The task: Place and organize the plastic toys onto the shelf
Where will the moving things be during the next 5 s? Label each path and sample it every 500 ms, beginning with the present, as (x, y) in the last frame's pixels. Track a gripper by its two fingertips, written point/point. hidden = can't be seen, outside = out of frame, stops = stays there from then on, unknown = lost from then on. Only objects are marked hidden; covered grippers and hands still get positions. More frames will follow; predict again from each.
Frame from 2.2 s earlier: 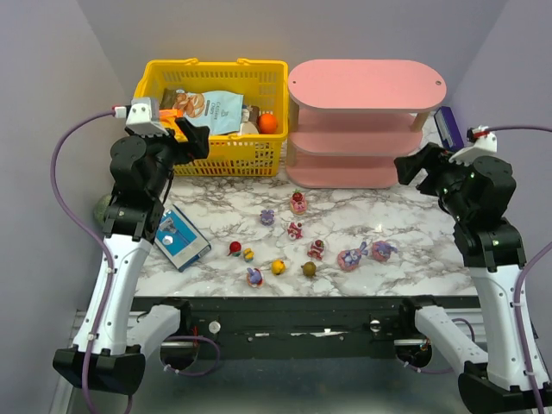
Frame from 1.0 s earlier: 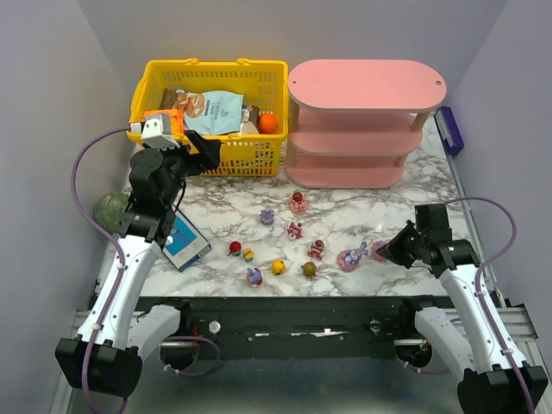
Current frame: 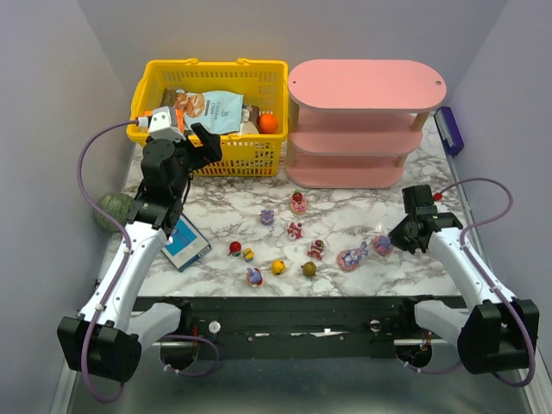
purple bunny toy lying on pink donut: (383, 244) (384, 241) (384, 241) (384, 241) (385, 240) (386, 235) (385, 205) (384, 180) (386, 174) stops
robot's right gripper: (395, 243)/(395, 243) (394, 227)/(400, 232) (393, 230)/(398, 235) (390, 232)/(397, 237) (392, 232)/(397, 235) (395, 228)/(395, 228) (395, 195)/(395, 195) (393, 175)/(393, 175) (394, 167)/(394, 167) stops

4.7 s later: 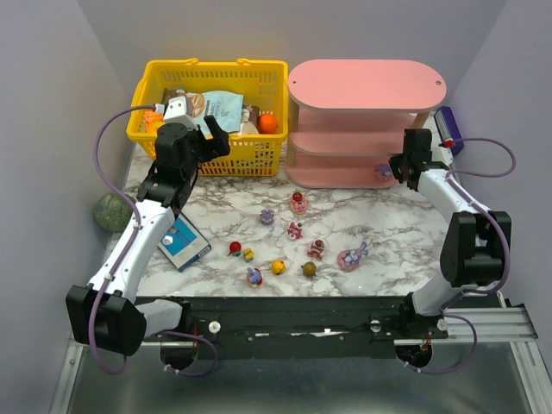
robot's left gripper: (197, 139)/(226, 133) (197, 139)/(226, 133) (197, 139)/(226, 133) (197, 139)/(226, 133) (196, 140)/(225, 134) (196, 142)/(225, 136) (198, 148)/(226, 142) (214, 163)/(240, 160) (218, 169)/(243, 166) stops
robot's right gripper: (393, 165)/(394, 167) (395, 164)/(397, 170) (395, 164)/(397, 168) (394, 162)/(397, 169) (395, 161)/(398, 168) (394, 158)/(398, 167) (375, 180)/(390, 192) (343, 238)/(345, 238) (336, 271)/(336, 271) (344, 265)/(344, 265) (358, 267)/(358, 267)

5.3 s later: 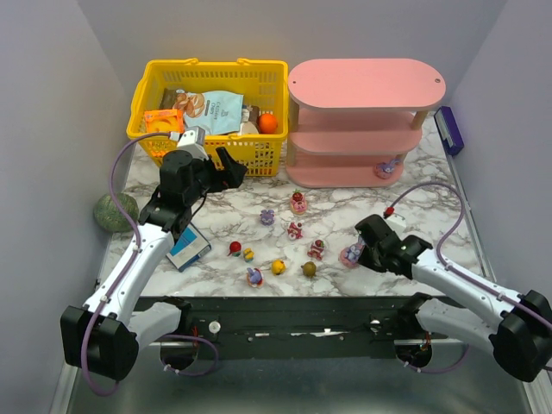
purple bunny toy sitting on pink donut: (352, 254) (352, 251) (352, 248) (352, 248) (352, 248) (352, 248) (352, 248) (353, 247) (354, 245) (357, 227) (353, 218)
robot's right gripper: (362, 260)/(362, 260) (366, 242)/(366, 242) (358, 221)/(358, 221) (353, 201)/(368, 209) (344, 225)/(354, 232) (343, 227)/(350, 234) (346, 228)/(352, 234) (350, 231)/(352, 234) (351, 231)/(351, 231) (357, 215)/(357, 215) (353, 206)/(355, 207)

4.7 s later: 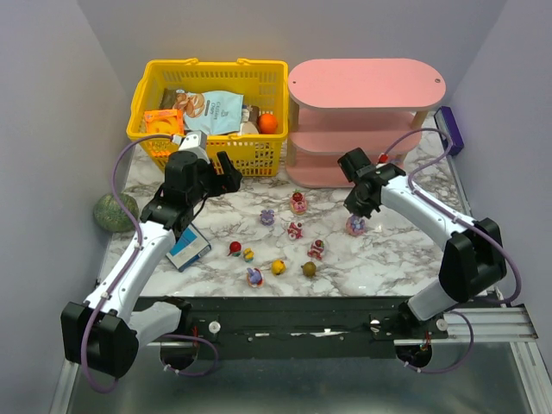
purple bunny toy sitting on pink donut: (355, 224) (351, 214) (356, 211) (357, 212) (355, 213) (350, 214) (345, 215) (343, 213) stops
robot's right gripper: (355, 213)/(355, 213) (350, 201)/(356, 205) (353, 200)/(365, 207) (368, 217)/(368, 217) (370, 207)/(370, 207) (365, 213)/(365, 213) (355, 228)/(355, 228) (351, 221)/(363, 228) (340, 223)/(359, 228) (335, 218)/(351, 221) (336, 216)/(350, 220)

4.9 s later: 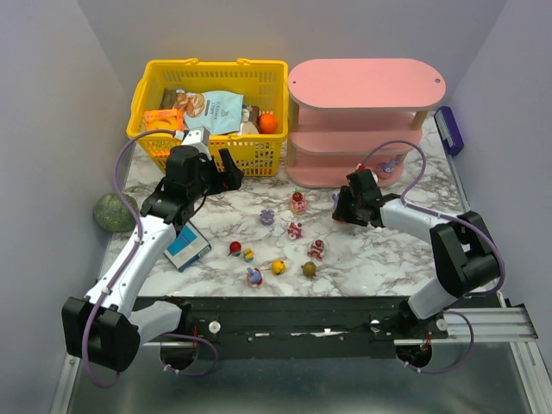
purple bunny toy sitting on pink donut: (342, 210) (348, 207) (354, 187) (354, 183) (355, 180) (355, 178) (355, 177) (355, 175) (354, 172) stops
robot's right gripper: (335, 217)/(350, 220) (342, 213)/(356, 218) (346, 194)/(361, 199) (347, 189)/(361, 195) (349, 186)/(362, 193) (347, 181)/(360, 188) (346, 180)/(358, 187) (346, 180)/(358, 188) (344, 177)/(358, 187) (343, 175)/(359, 187) (348, 181)/(359, 191)

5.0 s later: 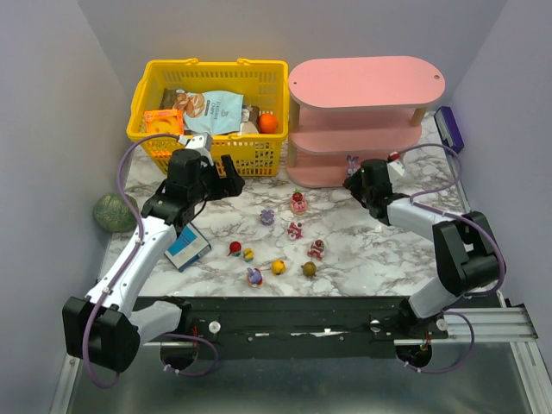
robot's left gripper: (217, 184)/(243, 181) (217, 184)/(243, 181) (217, 184)/(243, 181) (216, 185)/(243, 182) (216, 185)/(243, 182) (216, 186)/(242, 183) (221, 192)/(246, 189) (208, 192)/(235, 186) (198, 197)/(227, 190) (193, 200)/(221, 192) (192, 200)/(221, 191)
robot's right gripper: (348, 181)/(359, 191) (351, 184)/(357, 192) (351, 181)/(355, 187) (354, 179)/(356, 182) (351, 173)/(355, 180) (352, 171)/(361, 182) (304, 209)/(322, 212) (258, 205)/(276, 208) (258, 213)/(271, 222) (258, 208)/(265, 218) (262, 209)/(266, 216)

